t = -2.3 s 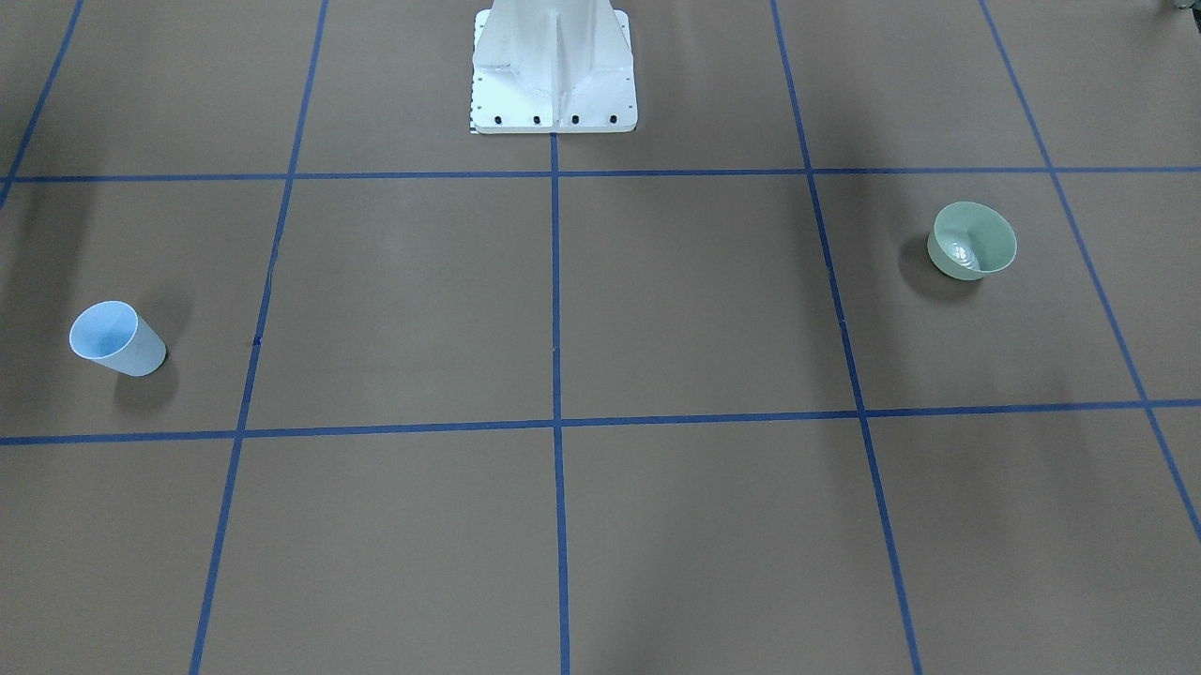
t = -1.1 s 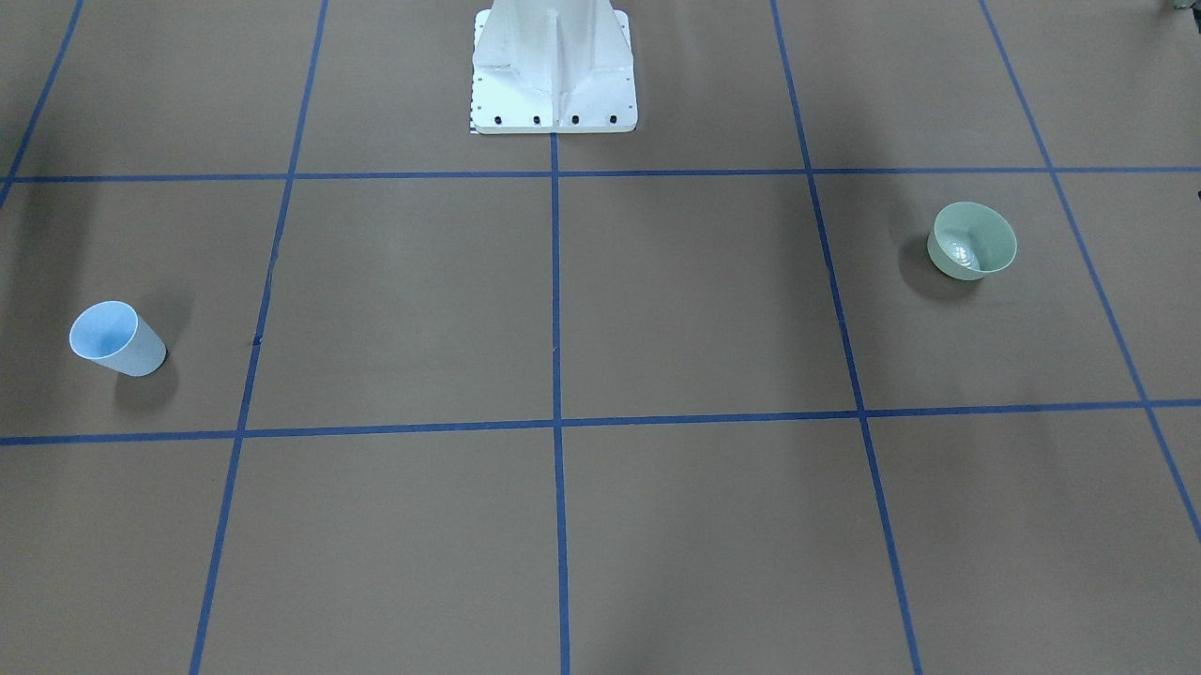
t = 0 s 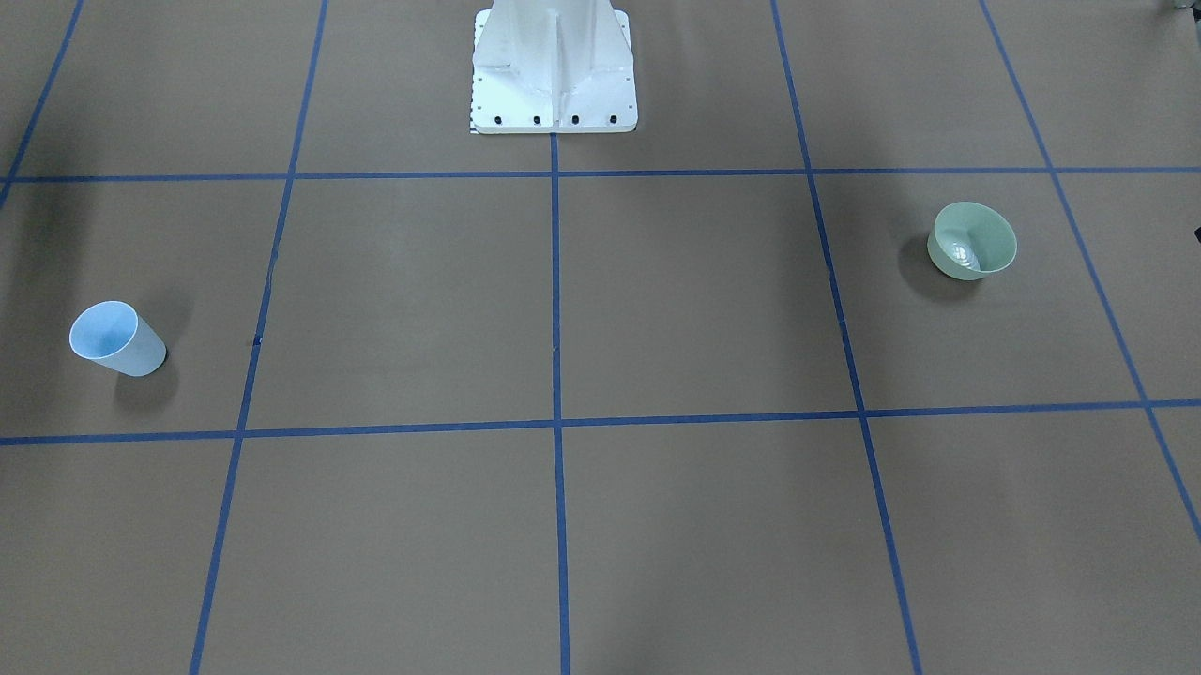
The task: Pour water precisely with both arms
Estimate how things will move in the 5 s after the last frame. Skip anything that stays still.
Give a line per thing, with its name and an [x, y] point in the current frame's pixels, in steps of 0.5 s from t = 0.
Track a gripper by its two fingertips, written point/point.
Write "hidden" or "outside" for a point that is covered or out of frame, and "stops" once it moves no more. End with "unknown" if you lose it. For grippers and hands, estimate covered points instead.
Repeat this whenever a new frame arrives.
pale green bowl: [972, 242] [972, 242] [972, 242] [972, 242] [971, 242] [940, 241] [910, 240] [789, 270] [641, 310] [562, 331] [552, 333]
robot's left gripper: outside [1194, 240]/[1130, 227] [1110, 239]/[1051, 230] [1072, 248]/[1012, 240] [1037, 250]/[982, 240] [1000, 254]/[992, 252] [958, 252]/[956, 252] [857, 290]/[856, 289] [677, 338]/[675, 338] [600, 347]/[597, 346] [607, 346]/[574, 339]

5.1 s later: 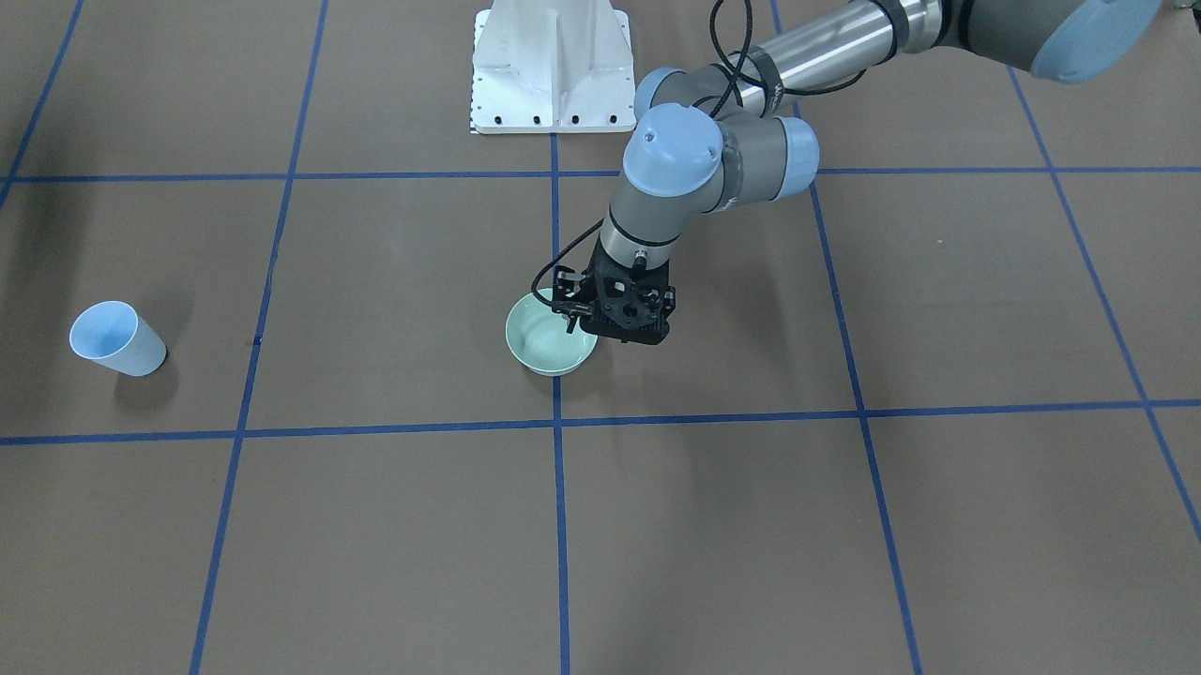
light blue cup: [118, 339] [118, 339] [118, 339] [118, 339] [118, 339] [118, 340] [115, 341] [112, 342] [108, 344] [100, 347] [96, 358]
robot's left gripper: [616, 347]/[574, 339] [751, 322]/[675, 308] [1043, 299]/[957, 275] outside/[1196, 242] outside outside outside outside stops
robot's right gripper: outside outside outside [96, 286]/[18, 272] [170, 296]/[102, 272] [185, 310]/[124, 283] [167, 338]/[109, 309] [167, 352]/[109, 323] [141, 360]/[84, 328] [115, 371]/[62, 339] [96, 378]/[51, 351]

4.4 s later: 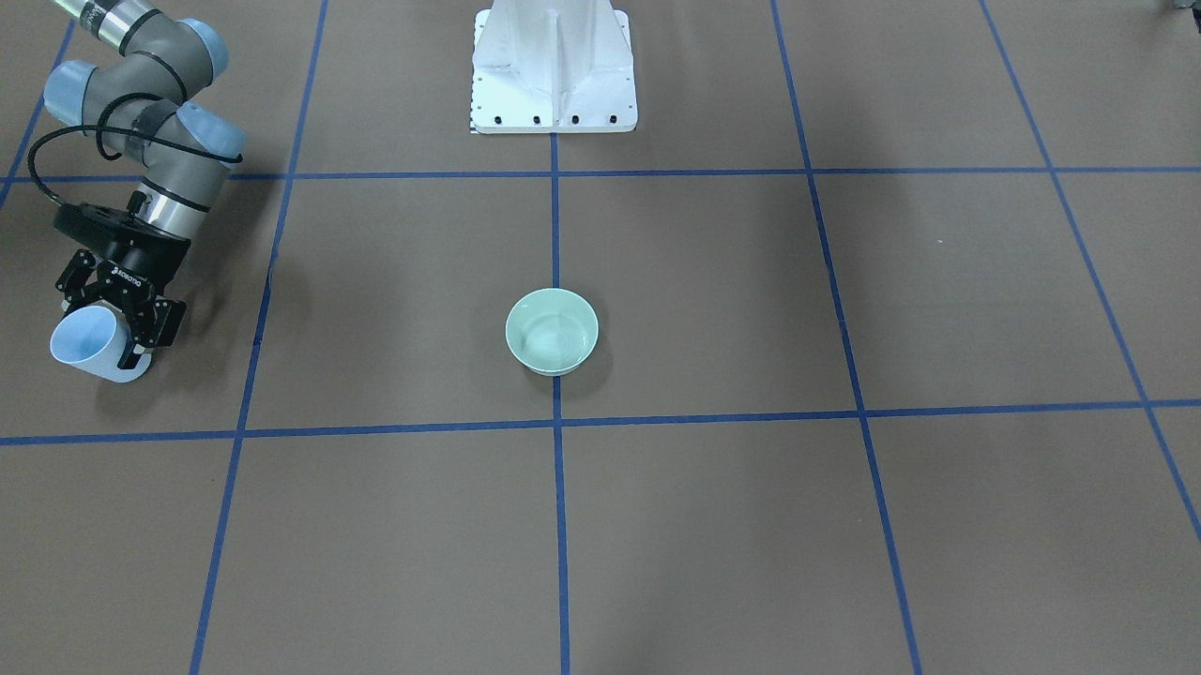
light blue cup: [101, 345] [97, 355] [93, 366] [174, 372] [288, 354] [380, 317] [461, 277] [481, 274] [502, 271] [512, 262] [519, 254]
robot's right gripper: [118, 369]/[64, 336] [99, 376]/[55, 348] [112, 391]/[61, 368] [195, 397]/[138, 388] [313, 373]/[255, 380] [431, 323]/[382, 346] [486, 278]/[452, 312] [522, 270]/[490, 304] [523, 269]/[491, 301] [528, 256]/[492, 285] [529, 247]/[491, 274]

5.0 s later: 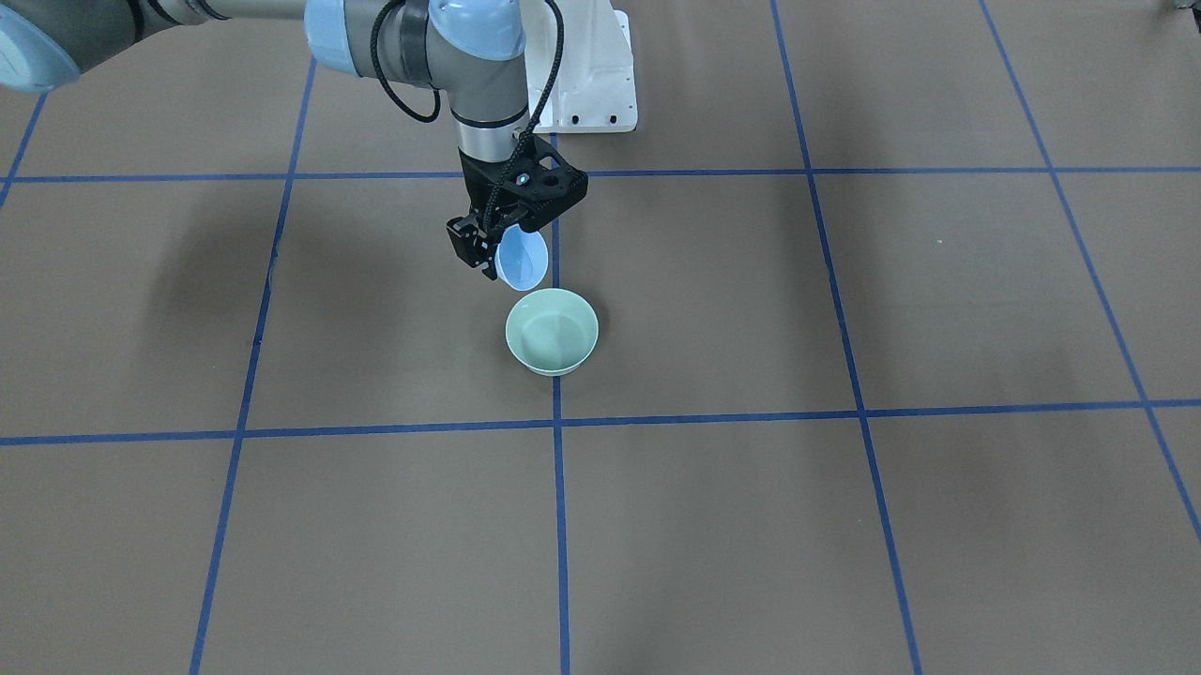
light blue cup: [518, 253] [525, 259] [531, 265] [536, 269] [535, 261] [534, 253] [534, 246] [539, 240] [535, 245] [525, 255] [516, 266]
robot's right gripper: [529, 248]/[492, 275] [528, 246]/[489, 272] [541, 257]/[502, 282] [547, 265]/[507, 288] [540, 251]/[499, 271] [547, 252]/[507, 269] [549, 241]/[509, 255] [552, 238]/[512, 252] [553, 241]/[513, 254] [568, 266]/[525, 282] [546, 268]/[493, 286]

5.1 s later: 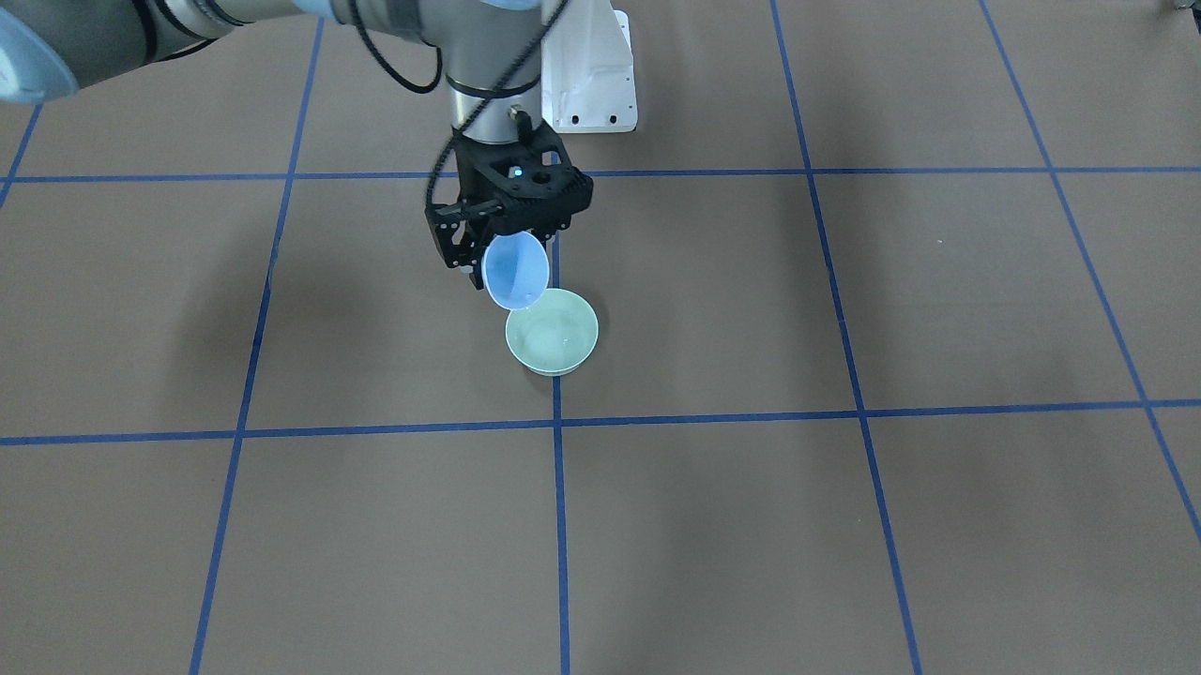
light blue cup: [514, 268] [415, 271] [282, 306] [163, 342] [136, 354] [110, 367] [84, 379] stops
robot's left gripper: outside outside outside outside outside outside outside outside outside [1189, 270]/[1112, 247] [988, 299]/[916, 273]
robot's right gripper: [535, 264]/[481, 284] [456, 274]/[397, 294] [316, 315]/[254, 328] [186, 363]/[125, 373] [118, 387]/[57, 394] [108, 388]/[26, 394] [99, 388]/[11, 397] [24, 426]/outside outside outside outside

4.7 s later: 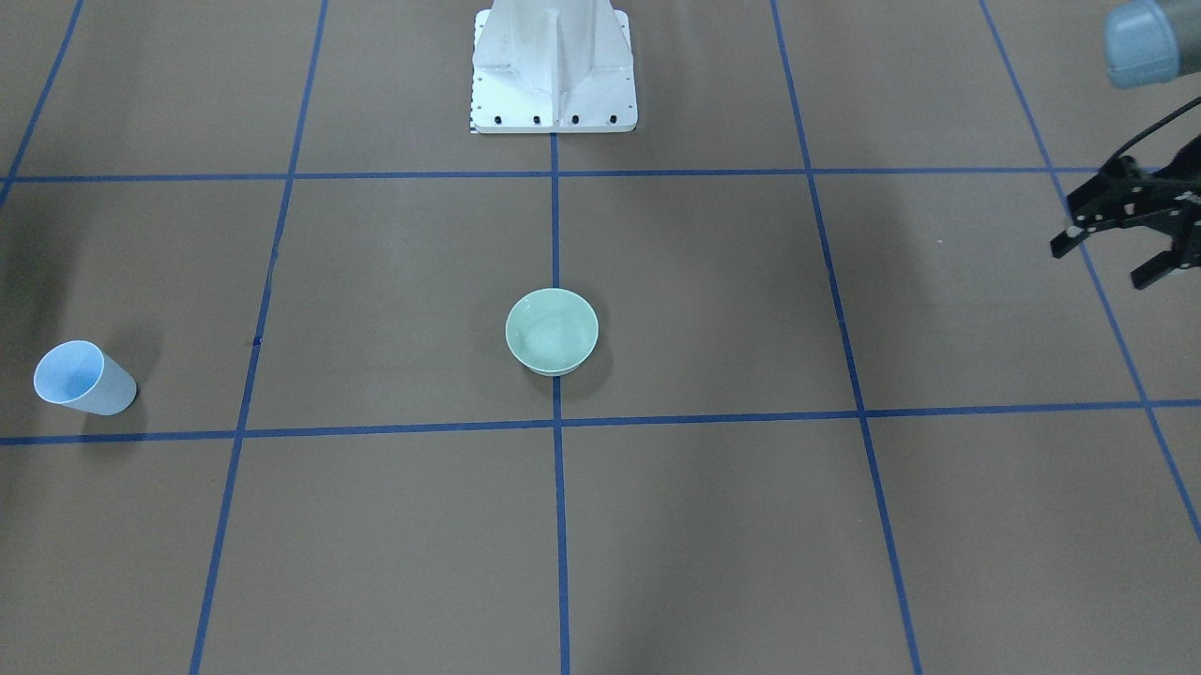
pale green bowl: [552, 332] [552, 332] [552, 332] [551, 332] [551, 333] [550, 333] [551, 330] [629, 315] [791, 295] [921, 286] [936, 297]
robot's left gripper: [1129, 283]/[1053, 253] [914, 309]/[843, 294] [724, 325]/[658, 330] [647, 321]/[581, 328] [618, 329]/[564, 337] [591, 335]/[585, 336] [588, 333]/[587, 333] [667, 324]/[666, 324] [848, 304]/[847, 303] [977, 298]/[976, 298] [1007, 317]/[1005, 317]

